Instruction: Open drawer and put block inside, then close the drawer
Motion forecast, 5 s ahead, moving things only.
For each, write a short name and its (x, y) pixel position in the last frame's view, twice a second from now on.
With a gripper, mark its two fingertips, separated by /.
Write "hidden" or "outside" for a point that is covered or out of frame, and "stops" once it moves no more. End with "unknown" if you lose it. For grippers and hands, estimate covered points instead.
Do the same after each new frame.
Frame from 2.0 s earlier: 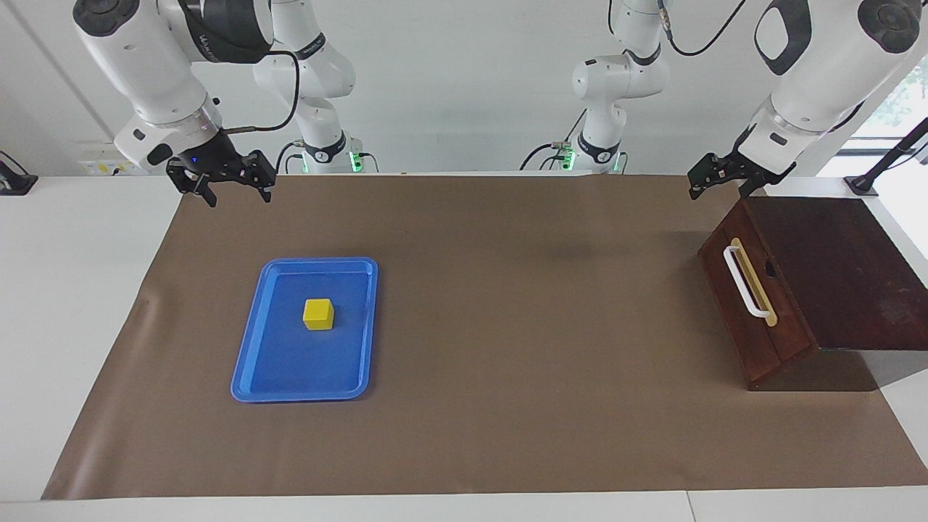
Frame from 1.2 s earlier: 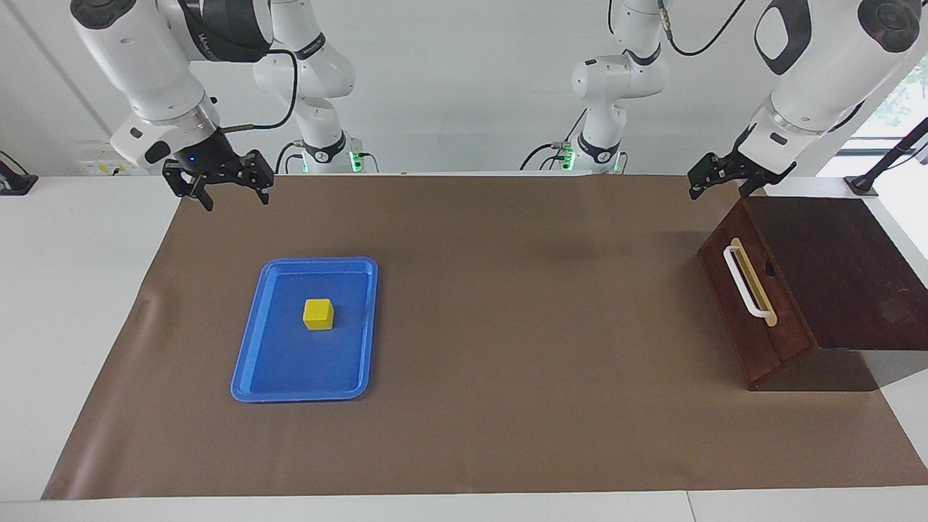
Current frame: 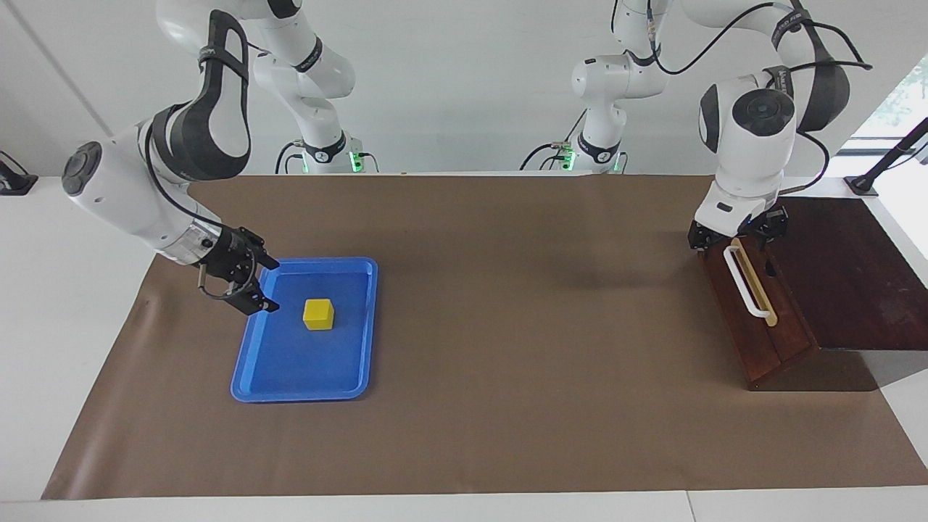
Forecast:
yellow block: (318, 313) (318, 313) (318, 313) (318, 313) (318, 313) (318, 313) (318, 313) (319, 312) (330, 308) (360, 273) (384, 259)
wooden drawer with white handle: (799, 286) (799, 286) (799, 286) (793, 286) (777, 286) (756, 286) (743, 287) (734, 287) stops
robot's left gripper: (707, 260)/(758, 253) (711, 282)/(760, 276) (706, 290)/(755, 285) (702, 302)/(749, 294) (681, 307)/(727, 298) (660, 305)/(705, 298) (645, 304)/(690, 297) (637, 303)/(682, 296) (628, 303)/(672, 296) (628, 295)/(672, 285) (642, 282)/(681, 262)
robot's right gripper: (279, 271)/(276, 310) (289, 278)/(282, 315) (299, 288)/(294, 324) (305, 291)/(299, 326) (310, 295)/(303, 330) (317, 298)/(310, 332) (320, 298)/(313, 331) (319, 307)/(316, 326) (318, 311)/(317, 332) (347, 272)/(361, 288) (369, 253)/(382, 271)

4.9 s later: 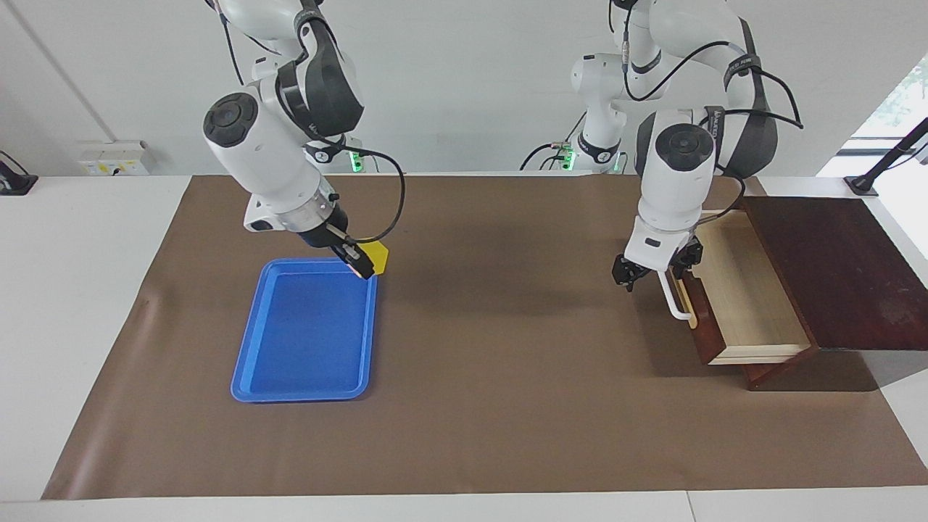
yellow block: (371, 258) (414, 263) (473, 284) (523, 302) (528, 292) (524, 286) stops
robot's left gripper: (637, 284)/(679, 266) (657, 281)/(692, 257) (657, 285)/(669, 249) (631, 300)/(622, 258) (594, 320)/(586, 277) (564, 304)/(556, 262) (556, 295)/(546, 254) (544, 297)/(533, 258) (536, 296)/(525, 257) (536, 294)/(528, 269) (536, 293)/(529, 271)
robot's right gripper: (360, 254)/(377, 270) (402, 255)/(407, 277) (475, 285)/(474, 312) (522, 293)/(520, 320) (517, 289)/(522, 313) (512, 281)/(519, 305) stops

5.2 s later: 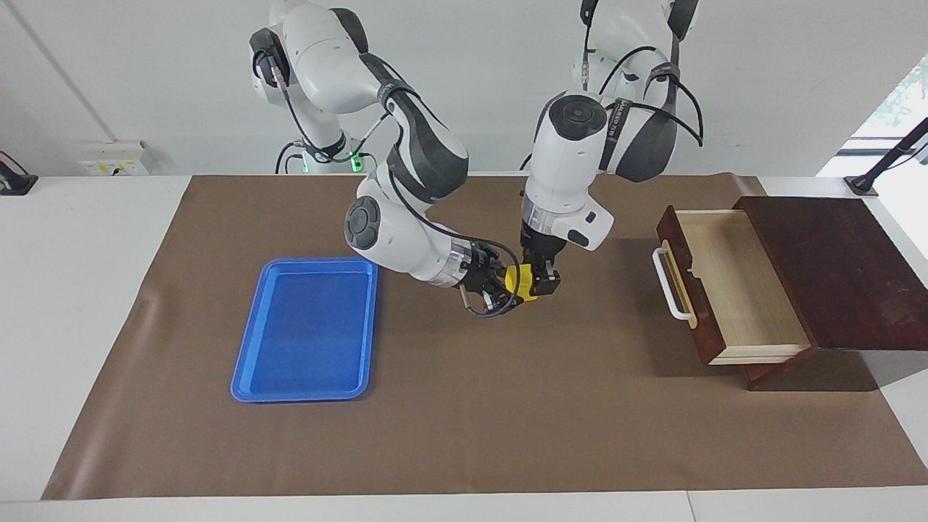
yellow block: (522, 283) (586, 270) (659, 260) (747, 264) (738, 284) (725, 283) (725, 283) (725, 283) (736, 283) (769, 286) hidden
wooden drawer with white handle: (728, 287) (728, 287) (728, 287) (728, 287) (728, 287) (728, 287) (728, 287) (728, 287) (740, 287) (776, 286) (796, 286)
robot's left gripper: (536, 293)/(529, 271) (552, 290)/(543, 267) (683, 264)/(669, 241) (770, 272)/(756, 249) (756, 294)/(743, 273) (744, 294)/(729, 269) (747, 287)/(724, 251) (666, 293)/(656, 256) (699, 298)/(684, 261) (743, 294)/(726, 258) (767, 289)/(750, 254)
robot's right gripper: (511, 277)/(518, 302) (488, 274)/(497, 316) (375, 261)/(397, 292) (235, 215)/(280, 228) (216, 212)/(264, 219) stops

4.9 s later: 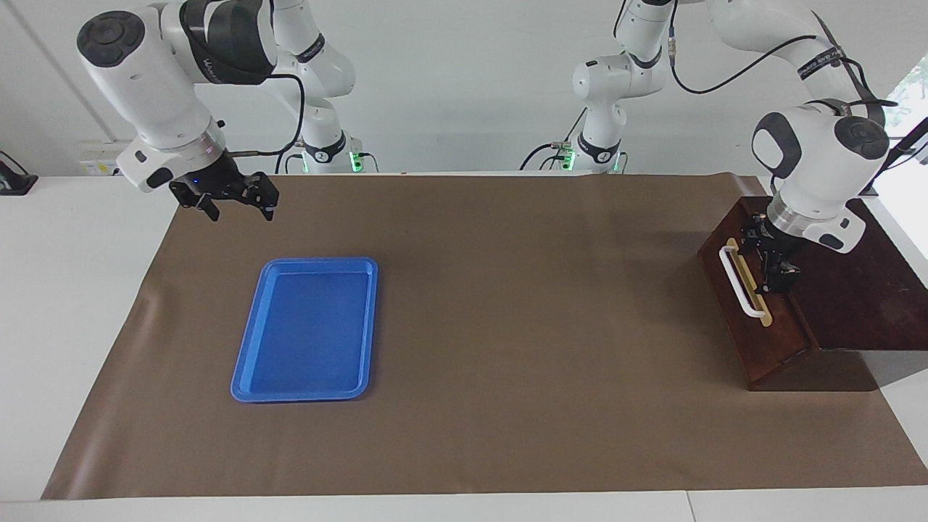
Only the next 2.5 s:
robot's left gripper: (763, 290)/(745, 255) (765, 289)/(751, 253) (735, 257)/(745, 224) (699, 226)/(736, 210) (697, 215)/(740, 207) (701, 207)/(746, 201)

